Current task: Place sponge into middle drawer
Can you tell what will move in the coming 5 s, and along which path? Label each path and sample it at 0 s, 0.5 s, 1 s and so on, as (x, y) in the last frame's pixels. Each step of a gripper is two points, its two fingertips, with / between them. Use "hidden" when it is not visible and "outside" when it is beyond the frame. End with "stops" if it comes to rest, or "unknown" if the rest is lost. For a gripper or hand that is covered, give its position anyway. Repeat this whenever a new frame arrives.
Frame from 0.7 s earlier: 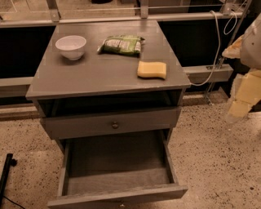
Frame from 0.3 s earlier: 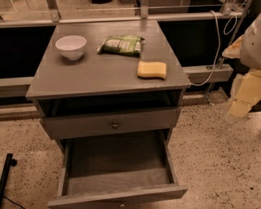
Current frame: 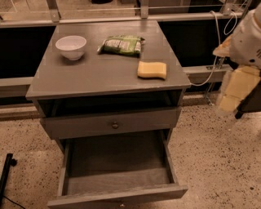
yellow sponge: (152, 70) (152, 70) (152, 70) (152, 70) (152, 70) (153, 72) (159, 74) (164, 78) (162, 82) (157, 110) (156, 133)
robot gripper: (221, 115)/(218, 104) (202, 93)/(200, 81) (186, 86)/(184, 71) (170, 85)/(167, 68) (155, 85)/(151, 65) (153, 82)/(150, 69) (159, 84)/(157, 70) (165, 88)/(161, 72) (162, 91)/(159, 76) (155, 120)/(153, 105) (155, 142)/(153, 128)

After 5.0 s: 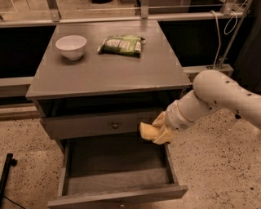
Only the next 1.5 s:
yellow sponge: (156, 133) (151, 144) (148, 150) (147, 155)
robot gripper: (155, 142)/(153, 128) (150, 153)/(148, 138) (147, 159)/(145, 145) (145, 163)/(143, 149)

